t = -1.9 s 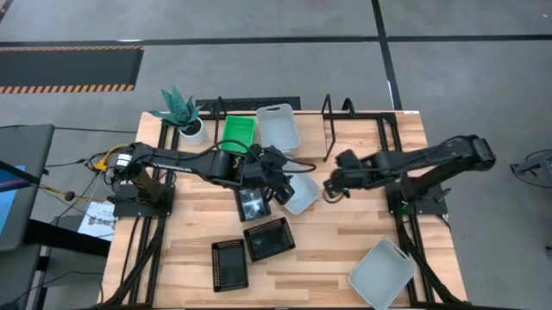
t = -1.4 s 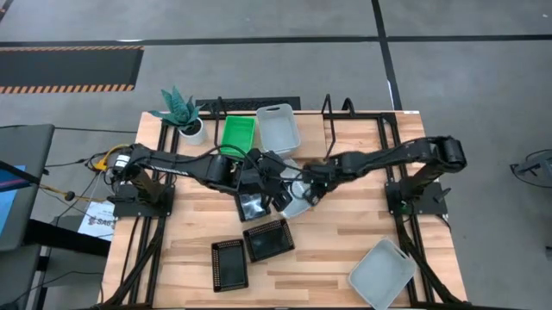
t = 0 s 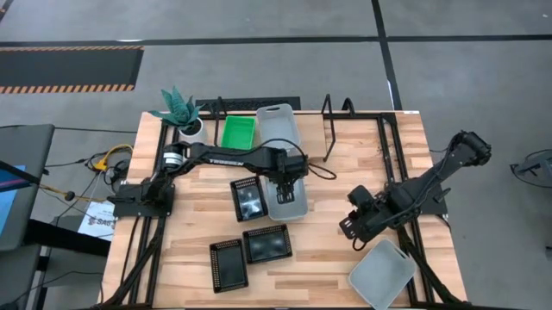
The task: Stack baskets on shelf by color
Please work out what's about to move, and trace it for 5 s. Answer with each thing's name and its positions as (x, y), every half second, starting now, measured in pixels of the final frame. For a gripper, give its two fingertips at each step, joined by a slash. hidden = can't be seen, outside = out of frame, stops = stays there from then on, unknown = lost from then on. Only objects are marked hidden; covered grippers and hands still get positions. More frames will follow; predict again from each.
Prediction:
gray plastic basket: (286, 192) (286, 194) (287, 200) (291, 212) (292, 214) (292, 214) (292, 214) (292, 214) (292, 213) (292, 213) (297, 212)
black perforated basket: (267, 244) (267, 244) (269, 247) (272, 256) stops
robot's left gripper: (288, 175)/(290, 186) (303, 205)/(304, 216) (287, 185)/(290, 197) (314, 223)/(315, 233) (298, 185)/(300, 196) (279, 148)/(283, 160) (271, 152)/(276, 163) (278, 165)/(283, 175) (280, 181)/(284, 191) (280, 189)/(280, 190) (287, 187)/(287, 187)
robot's right gripper: (349, 218)/(355, 215) (350, 219)/(355, 216) (343, 224)/(349, 221) (342, 225)/(347, 222) (343, 225)/(348, 222) (341, 221)/(344, 217) (350, 196)/(352, 191) (352, 194)/(354, 189) (350, 197)/(352, 191) stops

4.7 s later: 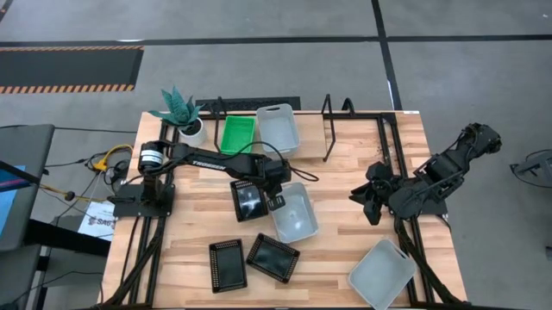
gray plastic basket: (292, 213) (300, 211) (307, 210) (310, 203) (305, 167) (287, 126) (271, 108) (272, 111) (276, 114) (277, 118) (277, 124)
robot's left gripper: (281, 189)/(281, 189) (289, 186)/(289, 186) (290, 187)/(290, 187) (298, 180)/(298, 180) (292, 141)/(292, 141) (272, 101)/(272, 101) (255, 84)/(255, 84) (258, 89)/(258, 89) (263, 92)/(263, 92) (264, 98)/(264, 98) (266, 101)/(266, 101)
robot's right gripper: (349, 199)/(352, 194) (349, 199)/(352, 194) (350, 199)/(352, 194) (353, 195)/(355, 190) (358, 186)/(360, 181) (355, 172)/(357, 167) (348, 149)/(352, 145) (349, 142)/(353, 138) stops

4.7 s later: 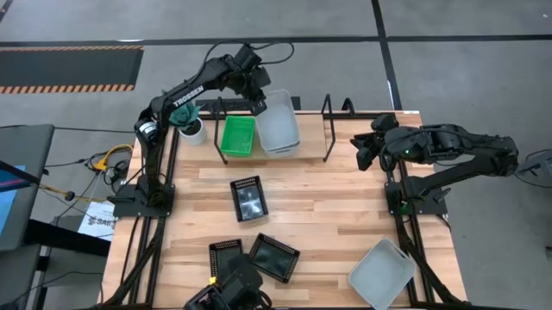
robot's left gripper: (265, 98)/(265, 98) (267, 103)/(268, 105) (266, 98)/(268, 105) (266, 99)/(266, 99) (266, 101)/(266, 101) (267, 102)/(267, 102) (266, 103)/(266, 103) (264, 106)/(265, 106) (265, 100)/(270, 107) (297, 122)/(298, 122) (293, 139)/(296, 147)

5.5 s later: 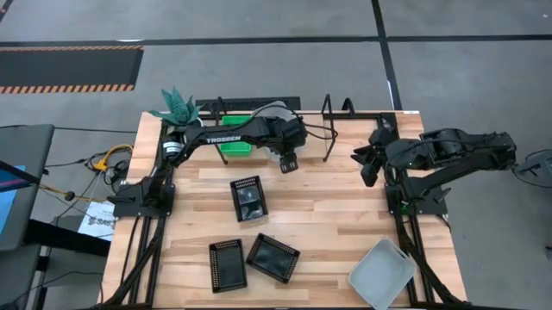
gray plastic basket: (382, 274) (382, 274) (382, 274) (382, 274) (382, 274) (382, 274) (382, 274) (381, 272) (359, 251) (327, 222) (324, 219)
robot's left gripper: (290, 144)/(293, 155) (291, 152)/(291, 153) (282, 153)/(282, 153) (277, 151)/(277, 153) (273, 147)/(274, 157) (288, 138)/(291, 151) (297, 153)/(301, 167) (285, 170)/(289, 185) (276, 174)/(280, 189) (275, 174)/(280, 189) (299, 211)/(298, 227)
robot's right gripper: (350, 157)/(353, 152) (351, 158)/(355, 153) (352, 158)/(355, 153) (351, 159)/(355, 154) (352, 160)/(355, 155) (352, 162)/(355, 157) (370, 224)/(372, 218) (377, 267)/(379, 261) (348, 243)/(350, 237) (313, 203)/(316, 199) (354, 209)/(357, 205)

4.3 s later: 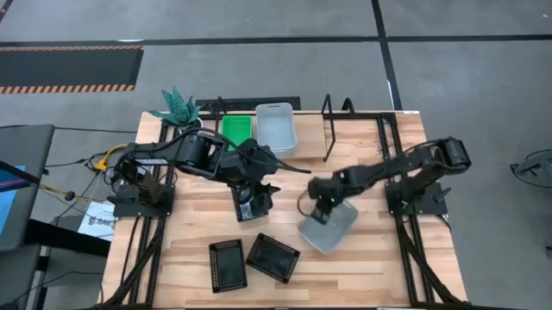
gray plastic basket: (328, 223) (325, 220) (323, 218) (323, 218) (319, 218) (309, 209) (317, 203) (306, 171) (295, 153) (284, 135) (273, 117)
robot's left gripper: (275, 173)/(279, 188) (283, 196)/(285, 212) (308, 231)/(303, 245) (308, 236)/(303, 249) (302, 229)/(298, 240) (295, 230)/(295, 231) (305, 230)/(305, 230) (298, 201)/(298, 201) (278, 138)/(278, 138) (280, 140)/(280, 140) (274, 141)/(274, 141)
robot's right gripper: (319, 213)/(322, 209) (338, 206)/(341, 201) (362, 213)/(364, 209) (353, 231)/(356, 226) (353, 234)/(356, 230) (353, 234)/(356, 230) (352, 236)/(355, 231) (352, 234)/(355, 229) (346, 223)/(349, 219) stops

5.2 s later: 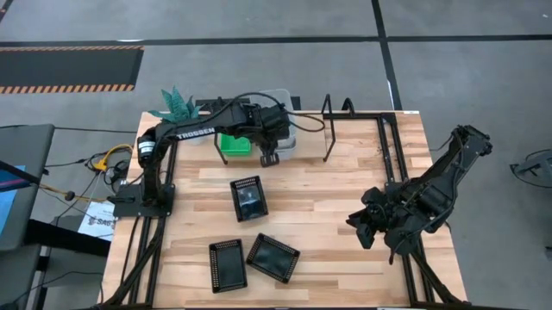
robot's left gripper: (276, 142)/(276, 142) (277, 143)/(277, 143) (273, 148)/(273, 150) (274, 136)/(276, 144) (272, 138)/(274, 145) (266, 146)/(266, 153) (266, 139)/(267, 147) (268, 188)/(268, 200) (269, 212)/(269, 223) (261, 217)/(262, 227) (254, 218)/(255, 224)

